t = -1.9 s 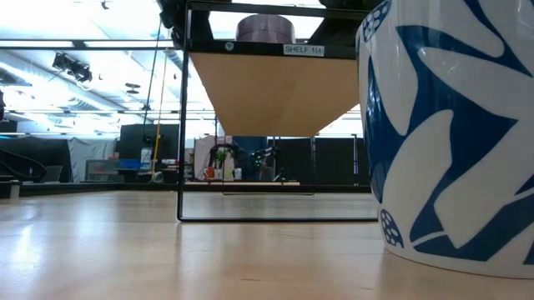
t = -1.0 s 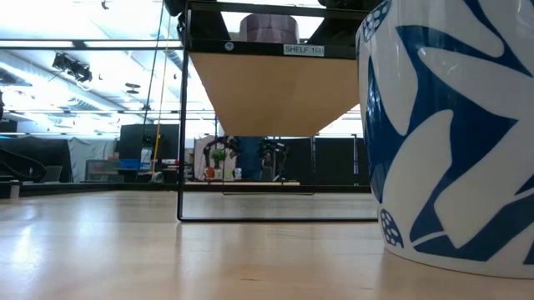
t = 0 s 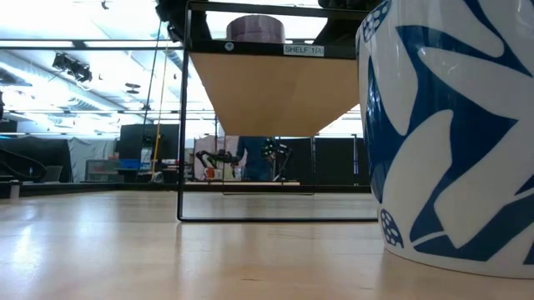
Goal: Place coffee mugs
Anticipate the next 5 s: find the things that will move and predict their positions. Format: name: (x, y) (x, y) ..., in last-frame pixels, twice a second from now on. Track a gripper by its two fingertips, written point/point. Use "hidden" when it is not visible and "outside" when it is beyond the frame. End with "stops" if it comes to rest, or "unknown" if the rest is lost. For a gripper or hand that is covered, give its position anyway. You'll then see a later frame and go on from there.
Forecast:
left gripper: (222, 62)/(214, 67) (213, 62)/(206, 67) (213, 63)/(206, 68) (209, 57)/(202, 66) (202, 28)/(195, 38) outside outside outside outside outside outside
right gripper: (300, 58)/(301, 64) (300, 58)/(301, 64) (300, 58)/(301, 64) (295, 55)/(298, 62) (334, 51)/(339, 59) outside outside outside outside outside outside

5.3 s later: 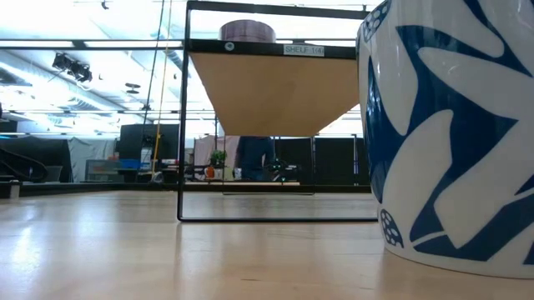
green mug: hidden hidden hidden (342, 27) (325, 31) (323, 34) (322, 36) (320, 41) stops
right gripper: outside outside outside (342, 26)/(343, 29) (323, 33)/(326, 35) (319, 36)/(322, 38) (318, 38)/(321, 40) (317, 45)/(320, 46) (319, 46)/(319, 45) (321, 47)/(318, 45) outside

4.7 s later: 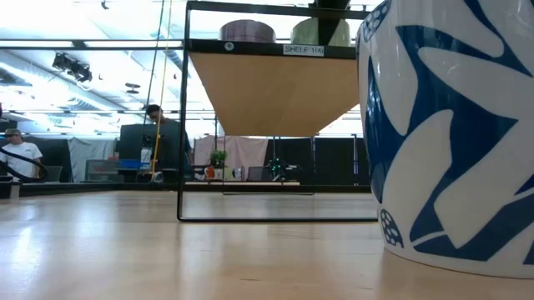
blue and white patterned mug: (461, 131) (461, 131) (461, 131) (461, 131) (461, 131) (461, 131) (461, 131) (469, 118) (509, 54) (501, 13) (439, 16)
right gripper: (322, 47)/(317, 45) outside outside outside outside outside (467, 0)/(455, 17) (467, 13)/(455, 25) outside outside outside

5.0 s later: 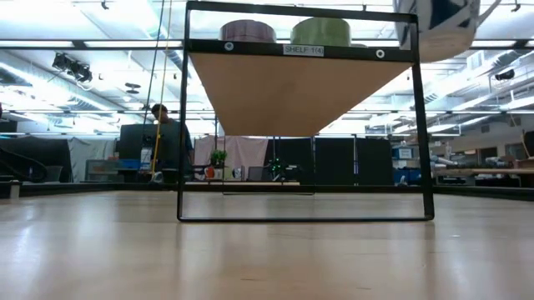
blue and white patterned mug: (439, 16) (397, 12) (360, 11) (355, 21) (351, 25) stops

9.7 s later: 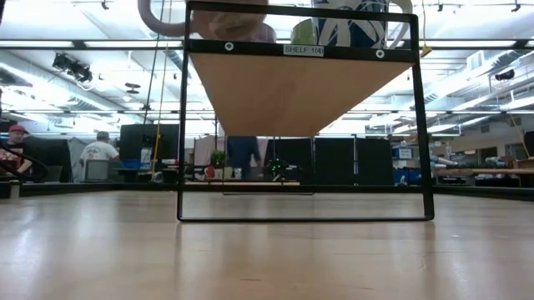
pink mug: (217, 6) (223, 12) (229, 18) (239, 18) (244, 17) stops
left gripper: outside outside outside outside outside outside outside outside outside (143, 0)/(147, 0) (125, 0)/(128, 0)
right gripper: outside outside outside outside outside outside outside outside outside (440, 0)/(439, 0) (431, 17)/(430, 20)

